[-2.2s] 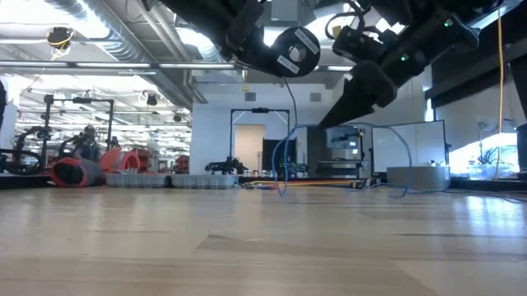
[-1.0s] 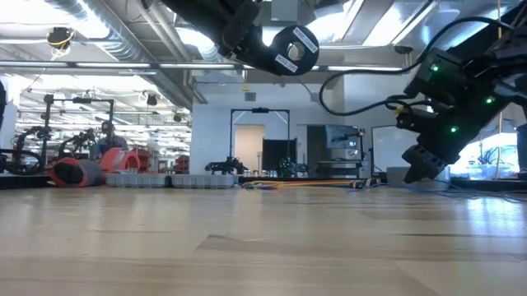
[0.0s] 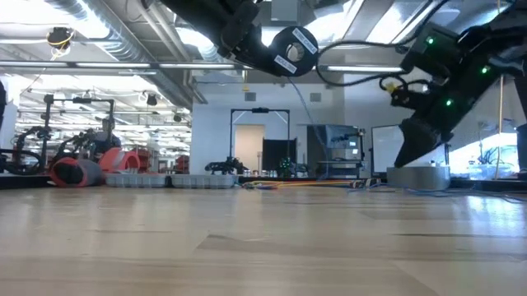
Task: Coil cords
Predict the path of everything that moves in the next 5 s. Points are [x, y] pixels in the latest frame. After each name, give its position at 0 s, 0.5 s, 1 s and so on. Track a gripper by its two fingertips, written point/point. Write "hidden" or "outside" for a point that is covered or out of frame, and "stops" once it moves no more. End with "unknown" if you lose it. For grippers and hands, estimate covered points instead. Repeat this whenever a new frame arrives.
black cable spool: [294, 52] [294, 52] [291, 54] [289, 54] [279, 54] [273, 53] [277, 51] [289, 46] [289, 41] [290, 37] [289, 42]
blue cord: [383, 178] [377, 181] [375, 183] [377, 181] [383, 173] [385, 167] [382, 171] [375, 181] [374, 180] [373, 180] [376, 175]
robot's left gripper: [281, 72]/[281, 72] [282, 71]/[282, 71] [279, 75]/[279, 75] [280, 73]/[280, 73] [269, 72]/[269, 72] [258, 75]/[258, 75] [270, 72]/[270, 72] [282, 60]/[282, 60] [280, 60]/[280, 60] stops
robot's right gripper: [396, 165]/[401, 162] [368, 101]/[372, 106] [340, 154]/[341, 151] [329, 183]/[329, 177] [343, 167]/[343, 167] [363, 172]/[366, 168] [365, 121]/[372, 122] [346, 87]/[355, 91] [317, 99]/[321, 104] [306, 113]/[309, 111] [314, 119]/[315, 118]

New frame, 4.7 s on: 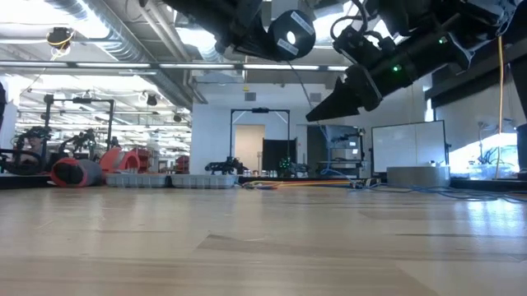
black cable spool: [291, 36] [287, 45] [295, 60] [302, 70] [304, 57] [306, 45] [308, 34] [306, 32] stops
robot's left gripper: [282, 56]/[282, 56] [276, 64]/[276, 64] [275, 98]/[275, 98] [292, 89]/[292, 89] [306, 66]/[306, 66] [305, 63]/[305, 63] [306, 58]/[306, 58] stops
robot's right gripper: [306, 119]/[308, 118] [323, 106]/[323, 106] [317, 55]/[317, 55] [290, 48]/[291, 48] [287, 54]/[288, 55] [290, 64]/[290, 65] [287, 57]/[288, 60] [301, 54]/[302, 57] [336, 12]/[335, 16] [331, 64]/[330, 67] [308, 125]/[308, 123]

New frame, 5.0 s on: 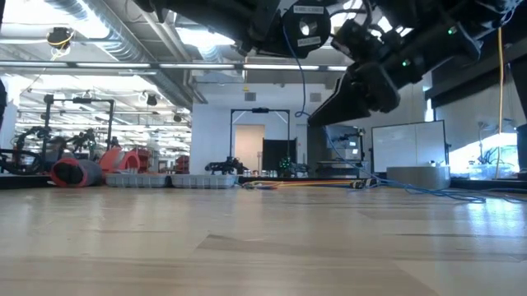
black cable spool: [305, 29] [299, 18] [294, 8] [292, 13] [290, 17] [289, 20] [290, 18] [289, 20] [273, 21] [264, 60] [295, 81]
blue cord: [371, 173] [370, 173] [369, 173] [369, 172] [370, 171] [371, 170] [371, 170] [371, 170] [378, 169] [402, 143] [424, 134]
robot's left gripper: [305, 54]/[305, 54] [306, 32]/[306, 32] [297, 29]/[297, 29] [299, 28]/[299, 28] [289, 43]/[289, 43] [290, 52]/[290, 52] [292, 45]/[292, 45] [291, 48]/[291, 48] [273, 49]/[273, 49] [260, 80]/[260, 80] [284, 100]/[284, 100]
robot's right gripper: [308, 125]/[308, 123] [312, 132]/[312, 132] [313, 142]/[313, 142] [317, 147]/[319, 149] [347, 85]/[346, 90] [334, 101]/[334, 107] [296, 121]/[298, 119] [292, 125]/[293, 124] [305, 120]/[305, 120] [324, 74]/[324, 75] [310, 34]/[310, 34]

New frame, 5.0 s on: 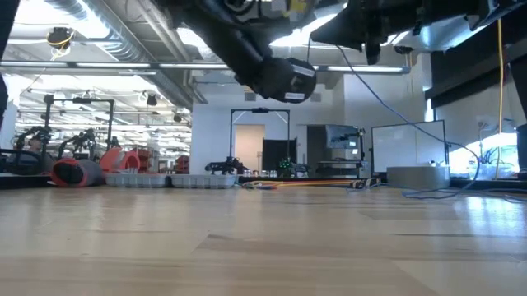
black cable spool: [295, 81] [309, 72] [303, 45] [302, 22] [299, 10] [296, 7] [294, 3] [296, 3] [299, 5] stops
blue cord: [424, 134] [425, 133] [419, 129] [417, 126] [414, 124] [410, 124] [405, 123] [402, 124] stops
robot's left gripper: [284, 100]/[284, 100] [301, 95]/[301, 95] [298, 71]/[298, 71] [318, 54]/[319, 54] [323, 36]/[323, 36] [320, 42]/[320, 42] [320, 39]/[320, 39] [307, 30]/[307, 30] [305, 35]/[305, 35] stops
robot's right gripper: [310, 34]/[310, 34] [287, 41]/[287, 42] [287, 39]/[287, 39] [285, 28]/[285, 28] [290, 50]/[290, 50] [297, 78]/[298, 79] [330, 63]/[329, 64] [364, 53]/[358, 58] [342, 120]/[337, 121] [336, 98]/[334, 102] [343, 120]/[339, 122]

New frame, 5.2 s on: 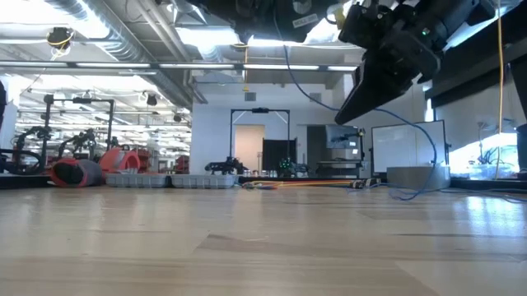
black cable spool: [299, 7] [294, 16] [294, 60] [306, 52] [315, 36] [308, 23] [300, 22] [295, 27] [294, 29] [294, 29] [291, 33]
blue cord: [401, 127] [413, 123] [394, 132] [375, 140] [366, 146] [375, 142] [380, 143] [366, 158] [353, 176] [354, 178] [371, 163]
robot's left gripper: [304, 38]/[304, 38] [298, 46]/[298, 46] [289, 79]/[289, 79] [296, 78]/[296, 78] [313, 61]/[313, 61] [309, 33]/[309, 33] [296, 50]/[296, 50] [293, 54]/[293, 54] [294, 53]/[294, 53] [294, 53]/[294, 53] [291, 57]/[291, 57]
robot's right gripper: [340, 121]/[338, 121] [360, 100]/[360, 100] [344, 41]/[345, 41] [305, 29]/[305, 29] [293, 41]/[294, 41] [303, 59]/[303, 59] [309, 68]/[310, 67] [329, 43]/[330, 45] [350, 128]/[346, 125] [327, 193]/[321, 185] [334, 180]/[334, 179]

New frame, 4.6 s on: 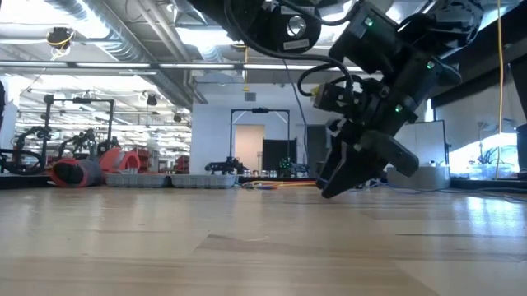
black cable spool: [294, 29] [290, 34] [286, 42] [281, 67] [290, 73] [294, 67] [293, 55] [291, 43] [286, 49] stops
blue cord: [354, 178] [375, 159] [406, 128] [410, 123] [389, 140] [378, 149] [377, 152] [376, 154] [375, 159] [371, 167] [366, 174]
robot's left gripper: [294, 53]/[294, 53] [290, 58]/[290, 58] [284, 67]/[284, 67] [273, 88]/[273, 88] [284, 100]/[284, 100] [292, 93]/[292, 93] [308, 73]/[308, 73] [290, 66]/[290, 66] [280, 79]/[280, 79] stops
robot's right gripper: [325, 198]/[318, 189] [340, 166]/[339, 165] [368, 102]/[368, 102] [365, 57]/[365, 57] [326, 35]/[326, 35] [291, 63]/[291, 64] [286, 81]/[286, 81] [315, 105]/[315, 105] [317, 101]/[318, 100] [349, 120]/[347, 117] [352, 163]/[347, 159]

